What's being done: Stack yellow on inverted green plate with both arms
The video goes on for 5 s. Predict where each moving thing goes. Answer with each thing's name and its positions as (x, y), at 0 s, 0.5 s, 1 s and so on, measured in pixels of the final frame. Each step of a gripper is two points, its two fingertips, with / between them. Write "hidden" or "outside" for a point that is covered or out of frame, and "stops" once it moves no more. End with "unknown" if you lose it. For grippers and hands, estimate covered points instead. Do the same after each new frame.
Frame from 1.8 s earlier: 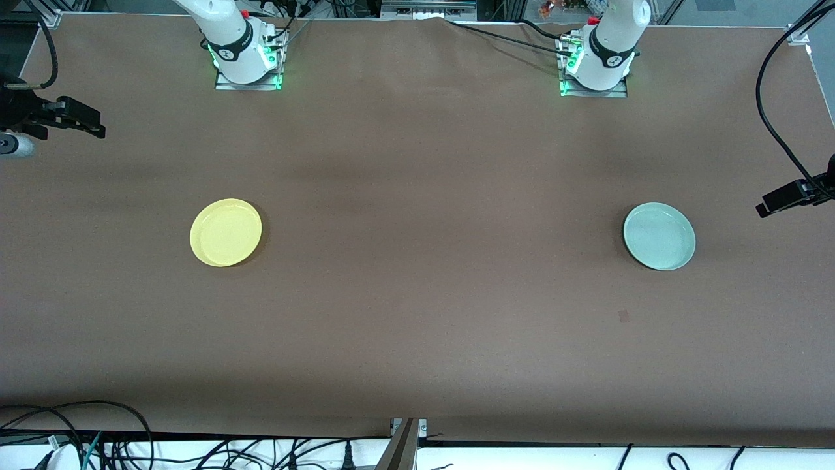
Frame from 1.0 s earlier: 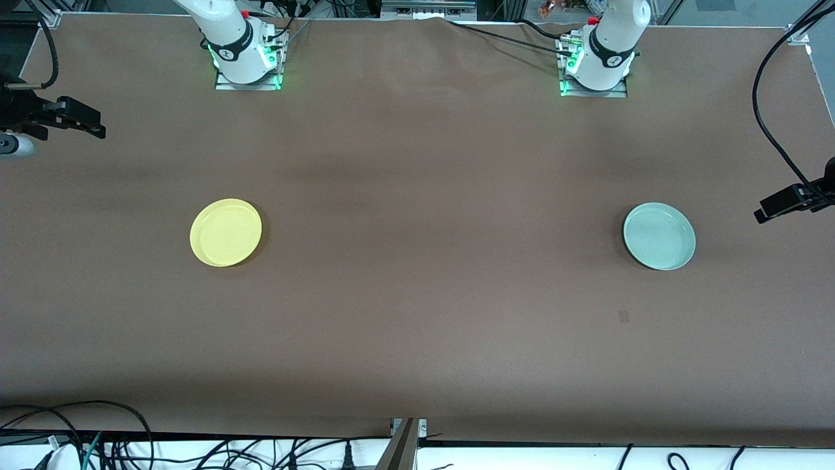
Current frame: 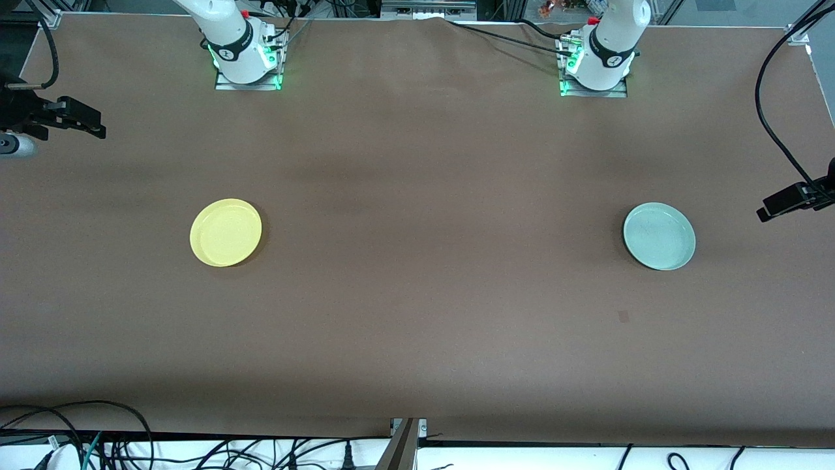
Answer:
robot's left gripper: (762, 216)/(811, 206) (772, 195)/(824, 187) (763, 186)/(815, 178) (754, 199)/(805, 195) (753, 202)/(805, 202) (727, 191)/(776, 193) (719, 189)/(766, 189) (717, 185)/(760, 181) (698, 199)/(732, 195) (692, 215)/(724, 208) (684, 224)/(709, 219)

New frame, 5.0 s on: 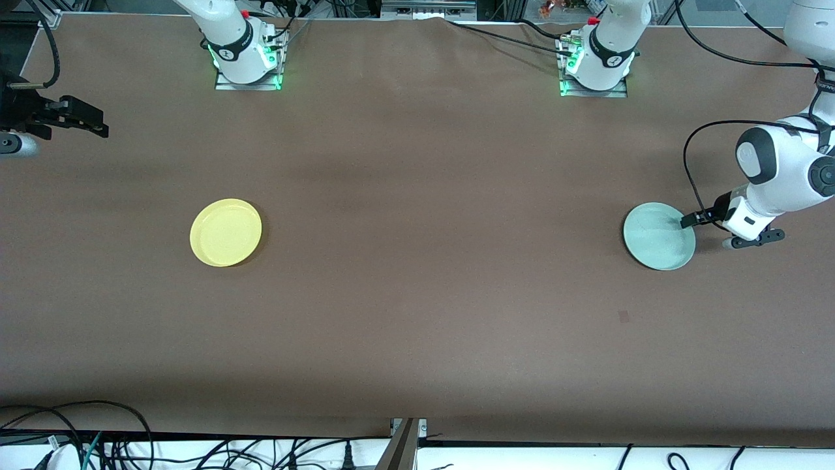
green plate: (659, 236) (659, 236) (659, 236) (659, 236) (659, 236) (659, 236) (659, 236) (660, 236) (662, 235) (645, 239) (628, 243)
robot's left gripper: (684, 225)/(709, 219) (687, 226)/(706, 222) (687, 227)/(705, 223) (688, 229)/(703, 226) (686, 228)/(699, 226) (685, 229)/(698, 227) (687, 229)/(699, 228) (690, 229)/(698, 228) (694, 229)/(695, 229) (705, 231)/(706, 231) (707, 239)/(708, 239)

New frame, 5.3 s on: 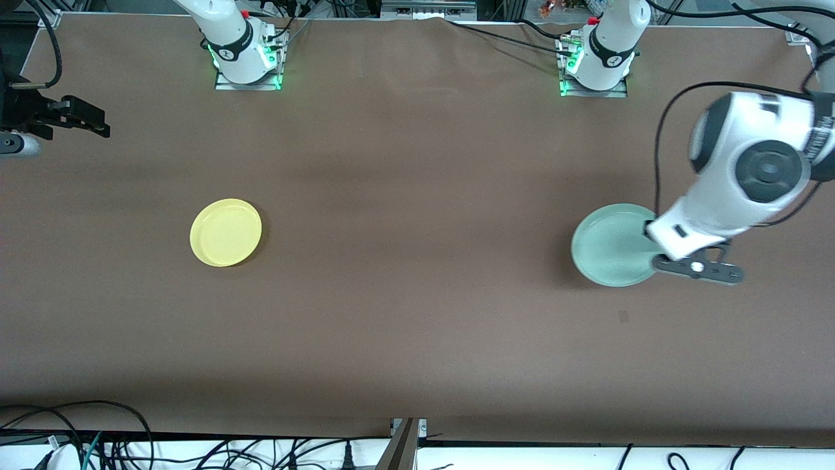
green plate: (617, 245) (538, 249) (479, 257) (453, 261) (439, 263) (426, 265) (413, 254) (400, 243) stops
robot's left gripper: (663, 245)/(665, 245) (579, 242)/(581, 242) (507, 247)/(508, 247) (458, 250)/(459, 250) (440, 247)/(441, 247) (438, 249)/(439, 249) (428, 226)/(428, 226) (403, 212)/(411, 206) (366, 206)/(394, 199) (355, 218)/(387, 213) (350, 222)/(385, 212)

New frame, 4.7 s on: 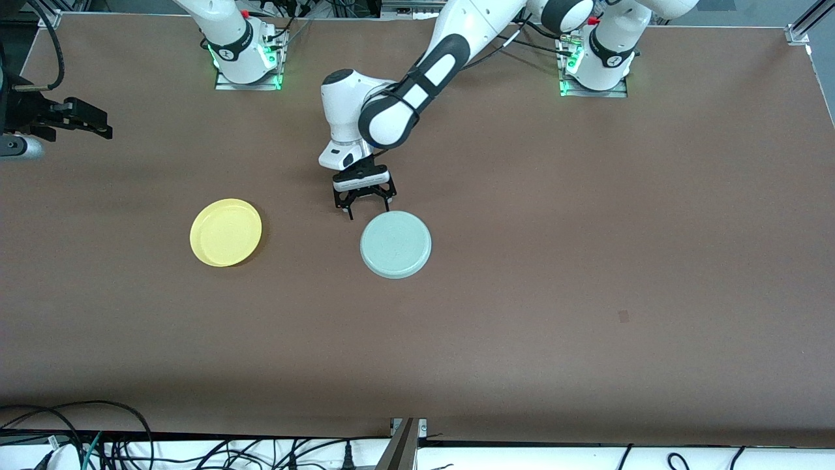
yellow plate: (226, 232) (226, 232) (226, 232) (226, 232) (226, 239) (244, 242) (320, 229) (373, 230) (390, 235) stops
robot's left gripper: (353, 217)/(385, 210) (362, 228)/(396, 213) (409, 243)/(442, 219) (510, 231)/(552, 213) (641, 172)/(694, 171) (739, 156)/(800, 171) (748, 155)/(806, 170) (741, 155)/(799, 170) (739, 157)/(797, 170) (747, 155)/(805, 166) (746, 155)/(804, 166)
robot's right gripper: (56, 136)/(108, 134) (63, 162)/(110, 163) (116, 211)/(154, 212) (165, 227)/(193, 232) (190, 234)/(197, 235) (196, 238)/(197, 238) (269, 230)/(270, 230) (349, 235)/(350, 235) (355, 240)/(356, 240) (355, 243)/(362, 242) (307, 249)/(341, 242)

